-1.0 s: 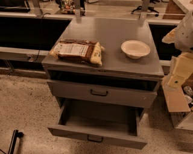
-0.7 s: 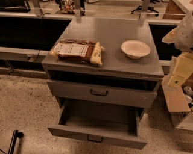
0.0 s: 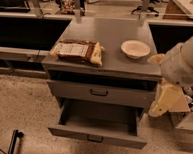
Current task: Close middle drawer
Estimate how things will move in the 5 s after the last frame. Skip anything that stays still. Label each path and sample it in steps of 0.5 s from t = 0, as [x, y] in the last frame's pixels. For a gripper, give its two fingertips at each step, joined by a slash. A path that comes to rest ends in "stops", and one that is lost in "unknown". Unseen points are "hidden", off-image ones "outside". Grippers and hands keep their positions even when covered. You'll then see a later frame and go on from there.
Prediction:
robot gripper: [148, 60]/[152, 114] [141, 78]/[145, 129] [133, 94]/[139, 140] [124, 111]/[133, 147] [115, 127]/[127, 153] [113, 129]/[124, 153] [111, 131]/[122, 153] [109, 141]/[117, 153] [108, 151]/[111, 153] [107, 151]/[108, 153] [106, 148]/[106, 150]

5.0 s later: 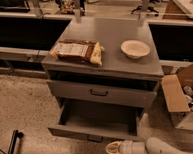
gray drawer with black handle: [98, 122] [99, 121] [99, 120] [99, 119] [99, 116] [100, 111] [101, 109] stops
robot gripper: [106, 148]/[106, 150] [106, 144]/[106, 146] [106, 141]/[106, 143] [106, 137]/[106, 139] [104, 134]/[105, 136] [103, 130]/[103, 132] [101, 125]/[101, 127] [100, 122]/[100, 124] [100, 123]/[100, 125] [102, 124]/[102, 126] [103, 125]/[103, 126]

